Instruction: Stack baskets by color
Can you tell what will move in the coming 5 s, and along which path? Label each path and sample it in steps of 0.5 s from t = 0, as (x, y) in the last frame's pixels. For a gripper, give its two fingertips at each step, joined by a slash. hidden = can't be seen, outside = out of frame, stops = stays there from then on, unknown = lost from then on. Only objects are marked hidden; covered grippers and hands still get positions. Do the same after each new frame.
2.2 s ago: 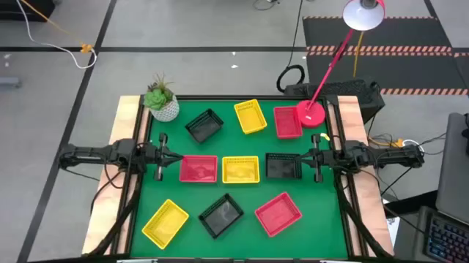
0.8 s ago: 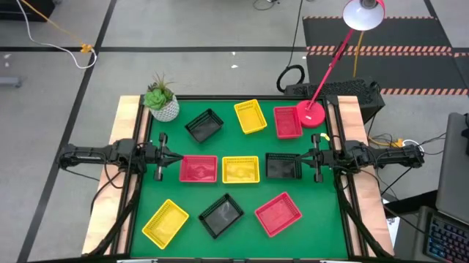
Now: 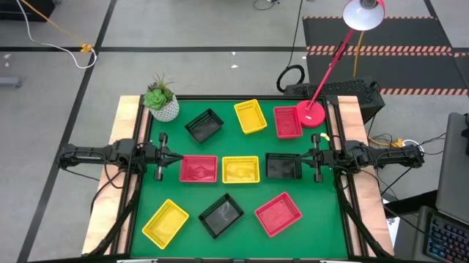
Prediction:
robot's left gripper: (184, 158)/(184, 159) (184, 158)/(184, 159) (183, 156)/(183, 157) (180, 153)/(180, 155) (168, 142)/(168, 142) (160, 126)/(160, 126) (174, 130)/(174, 130) (180, 132)/(180, 132) stops
robot's right gripper: (293, 160)/(293, 160) (293, 160)/(293, 160) (293, 160)/(293, 160) (293, 160)/(293, 160) (293, 160)/(293, 160) (293, 160)/(293, 160) (293, 160)/(293, 160) (296, 156)/(296, 156) (301, 144)/(301, 144) (296, 134)/(296, 134) (286, 135)/(286, 135)

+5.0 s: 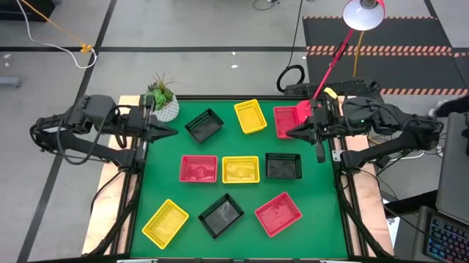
robot's left gripper: (180, 132)/(180, 132) (186, 138)/(186, 138) (193, 143)/(192, 143) (190, 152)/(190, 153) (192, 167)/(192, 168) (186, 181)/(184, 187) (167, 184)/(166, 192) (161, 198)/(160, 212) (152, 203)/(157, 214) (162, 216)/(166, 224) (170, 225)/(176, 231)
robot's right gripper: (286, 135)/(286, 135) (286, 136)/(286, 136) (280, 142)/(280, 142) (272, 170)/(272, 170) (269, 174)/(269, 174) (270, 177)/(270, 177) (269, 178)/(269, 178) (269, 178)/(269, 178) (271, 183)/(271, 183) stops

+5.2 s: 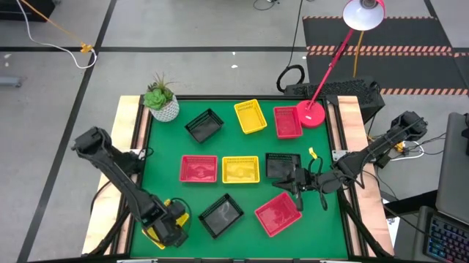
yellow plastic basket: (166, 224) (166, 225) (166, 227) (168, 213) (171, 189) (195, 170) (220, 150) (234, 142) (241, 142) (244, 150) (244, 159)
robot's left gripper: (172, 230)/(177, 236) (174, 232)/(179, 237) (172, 237)/(172, 238) (166, 220)/(166, 221) (172, 197)/(172, 197) (189, 170)/(189, 171) (213, 155)/(212, 156) (224, 148)/(224, 148) (233, 150)/(233, 150) (238, 164)/(238, 165) (239, 171)/(239, 171)
robot's right gripper: (272, 183)/(272, 183) (272, 185)/(272, 185) (273, 186)/(273, 186) (273, 186)/(273, 186) (273, 185)/(273, 185) (273, 186)/(273, 186) (273, 185)/(273, 185) (274, 185)/(274, 185) (277, 184)/(277, 184) (280, 186)/(280, 186) (282, 186)/(282, 186)

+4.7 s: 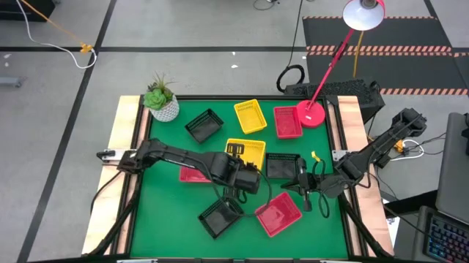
yellow plastic basket: (245, 155) (244, 162) (242, 165) (241, 166) stops
robot's left gripper: (239, 167)/(239, 168) (240, 174)/(240, 174) (240, 176)/(240, 177) (238, 176)/(238, 177) (238, 178)/(238, 178) (239, 174)/(239, 179) (240, 172)/(241, 180) (238, 171)/(238, 178) (235, 176)/(235, 182) (226, 178)/(226, 183) (228, 179)/(228, 185)
robot's right gripper: (281, 186)/(281, 186) (283, 185)/(283, 185) (283, 184)/(283, 184) (283, 184)/(283, 184) (283, 184)/(283, 184) (283, 185)/(283, 185) (283, 185)/(283, 185) (283, 184)/(283, 184) (279, 187)/(279, 187) (285, 151)/(285, 151) (288, 138)/(289, 138)

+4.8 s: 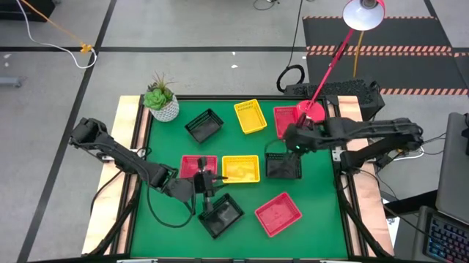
pink plastic basket: (288, 122) (288, 122) (288, 122) (288, 122) (288, 122) (285, 124) (276, 132) (266, 140) (255, 150) (242, 162) (240, 162)
robot's left gripper: (228, 179)/(229, 184) (227, 179)/(228, 185) (227, 180)/(228, 185) (227, 180)/(227, 185) (227, 179)/(227, 185) (227, 178)/(228, 183) (228, 176)/(228, 181) (228, 175)/(229, 181) (230, 175)/(229, 189) (234, 174)/(231, 187) (236, 170)/(233, 183)
robot's right gripper: (289, 145)/(289, 145) (289, 130)/(290, 128) (285, 136)/(286, 131) (287, 138)/(287, 133) (289, 137)/(289, 132) (288, 135)/(288, 134) (288, 132)/(288, 132) (278, 142)/(278, 142) (269, 164)/(269, 164) (259, 171)/(259, 171) (256, 170)/(256, 170)

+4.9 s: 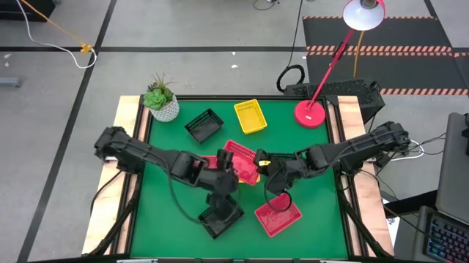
pink plastic basket: (240, 162) (239, 163) (238, 164) (232, 164) (218, 162) (204, 160) (203, 163) (200, 163) (198, 162) stops
robot's left gripper: (236, 171)/(232, 184) (236, 173)/(234, 180) (235, 175)/(235, 176) (231, 176)/(231, 177) (214, 170)/(214, 171) (204, 173)/(204, 174) (204, 175)/(204, 176) (201, 176)/(201, 176) (198, 174)/(198, 175) stops
robot's right gripper: (256, 170)/(256, 170) (257, 170)/(257, 170) (256, 172)/(255, 171) (255, 185)/(250, 175) (263, 206)/(262, 193) (266, 215)/(266, 202) (267, 218)/(267, 205) stops

